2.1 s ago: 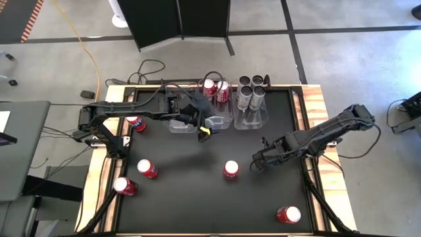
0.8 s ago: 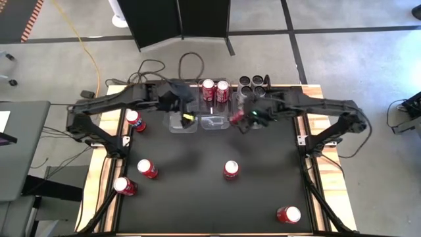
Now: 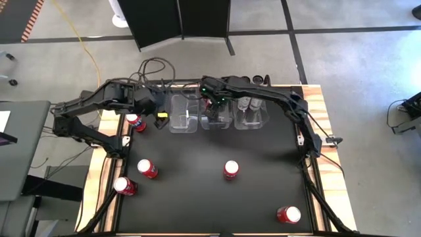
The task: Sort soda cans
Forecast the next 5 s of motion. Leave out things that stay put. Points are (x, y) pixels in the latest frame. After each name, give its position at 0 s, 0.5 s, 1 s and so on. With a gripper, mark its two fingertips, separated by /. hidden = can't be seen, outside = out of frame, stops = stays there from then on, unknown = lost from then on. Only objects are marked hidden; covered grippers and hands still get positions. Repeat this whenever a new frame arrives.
red Coca-Cola can: (125, 186) (125, 186) (125, 186) (125, 186) (125, 186) (125, 186) (125, 186) (126, 187) (128, 187) (140, 183) (171, 174)
robot's left gripper: (157, 101)/(168, 114) (144, 106)/(156, 118) (144, 111)/(156, 122) (142, 107)/(154, 118) (148, 107)/(159, 119) (144, 140)/(152, 153) (128, 161)/(134, 176) (120, 174)/(125, 190) (120, 182)/(126, 196) (133, 190)/(140, 200) (164, 169)/(169, 180)
robot's right gripper: (210, 108)/(215, 100) (206, 106)/(211, 98) (204, 107)/(212, 95) (201, 103)/(210, 91) (203, 91)/(214, 79) (212, 92)/(222, 79) (214, 99)/(223, 85) (213, 109)/(222, 95) (214, 110)/(223, 96) (224, 111)/(232, 98) (243, 115)/(252, 102)

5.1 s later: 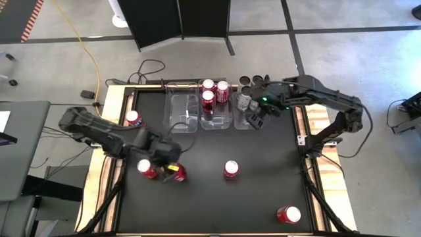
red Coca-Cola can: (177, 172) (202, 156) (204, 153) (203, 153) (203, 153) (203, 153) (203, 153) (202, 153) (202, 152) (204, 132) (221, 99)
robot's left gripper: (169, 164)/(173, 176) (197, 148)/(198, 161) (198, 144)/(200, 159) (196, 139)/(198, 156) (187, 134)/(190, 151) (185, 135)/(188, 152) (180, 125)/(186, 142) (172, 119)/(181, 134) (167, 119)/(177, 134) (163, 116)/(172, 132) (160, 115)/(169, 131)
robot's right gripper: (246, 116)/(256, 103) (260, 134)/(270, 120) (251, 152)/(258, 141) (229, 146)/(233, 133) (208, 155)/(209, 139) (202, 156)/(204, 139) (200, 156)/(202, 140) (201, 158)/(201, 141) (198, 156)/(198, 143) (198, 138)/(200, 126) (219, 92)/(225, 83)

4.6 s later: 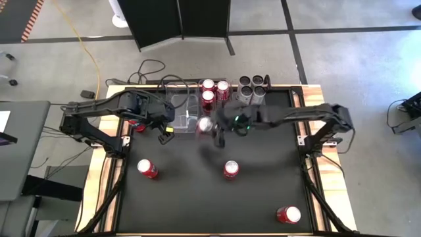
red Coca-Cola can: (205, 127) (225, 92) (221, 103) stops
robot's left gripper: (163, 116)/(172, 132) (158, 114)/(168, 129) (148, 104)/(161, 117) (147, 106)/(161, 118) (144, 101)/(160, 112) (137, 103)/(153, 112) (127, 116)/(145, 120) (127, 111)/(144, 112) (126, 112)/(143, 112) (127, 121)/(143, 122) (130, 118)/(146, 118)
robot's right gripper: (201, 129)/(203, 116) (219, 92)/(225, 82) (215, 101)/(220, 93) (214, 103)/(219, 95) (213, 105)/(220, 94) (215, 96)/(222, 85) (225, 84)/(232, 73) (224, 98)/(232, 86) (225, 99)/(232, 87) (224, 103)/(231, 90) (225, 104)/(232, 92)

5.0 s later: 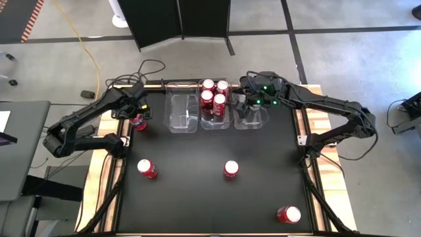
red can with blue logo: (137, 120) (137, 120) (148, 95) (171, 84) (178, 89) (180, 92) stops
robot's left gripper: (130, 118)/(146, 118) (132, 116)/(144, 117) (140, 90)/(152, 92) (165, 78)/(176, 83) (177, 83)/(186, 89) (178, 85)/(188, 91) (176, 89)/(186, 95) (173, 86)/(185, 94) (158, 94)/(167, 106) (141, 130)/(151, 141) (140, 151)/(150, 164)
robot's right gripper: (225, 104)/(232, 92) (226, 105)/(233, 93) (228, 107)/(236, 95) (239, 109)/(248, 98) (251, 110)/(263, 100) (255, 115)/(267, 106) (254, 117)/(267, 108) (254, 118)/(267, 109) (247, 118)/(257, 106) (238, 114)/(247, 102) (226, 116)/(234, 103)

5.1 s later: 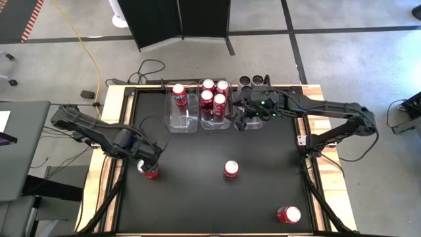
red can with blue logo: (147, 169) (147, 170) hidden (154, 159) (170, 130) (183, 105) (187, 97) (189, 93) (190, 94) (190, 95) hidden
robot's left gripper: (139, 152)/(149, 165) (140, 157)/(149, 171) (141, 162)/(150, 175) (145, 159)/(151, 170) (157, 126)/(162, 138) (179, 93)/(181, 105) (185, 84)/(187, 96) (188, 86)/(189, 97) (189, 86)/(191, 98) (186, 83)/(190, 96) (203, 83)/(205, 97)
robot's right gripper: (225, 117)/(232, 104) (224, 118)/(232, 105) (224, 118)/(232, 106) (224, 118)/(232, 106) (227, 122)/(235, 112) (230, 126)/(239, 117) (234, 135)/(244, 125) (234, 133)/(245, 123) (235, 133)/(245, 123) (235, 134)/(245, 124) (240, 155)/(245, 141)

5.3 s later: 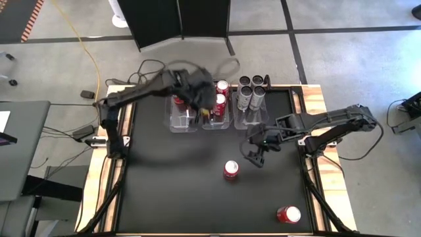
red can with blue logo: (231, 170) (231, 170) (231, 170) (231, 169) (230, 167) (227, 156) (214, 127) (194, 102) (185, 103) (179, 107) (178, 106)
robot's left gripper: (215, 108)/(211, 124) (230, 136)/(223, 151) (236, 154)/(228, 169) (239, 162)/(231, 176) (238, 161)/(232, 172) (234, 147)/(230, 158) (220, 116)/(219, 128) (195, 86)/(196, 96) (187, 91)/(190, 100) (178, 96)/(183, 105) (177, 94)/(182, 103)
robot's right gripper: (245, 159)/(250, 144) (260, 166)/(265, 150) (263, 158)/(271, 145) (260, 157)/(270, 145) (260, 157)/(270, 145) (259, 154)/(269, 142) (258, 148)/(268, 136) (255, 144)/(266, 132) (255, 143)/(266, 131) (254, 139)/(265, 128) (253, 139)/(264, 129)

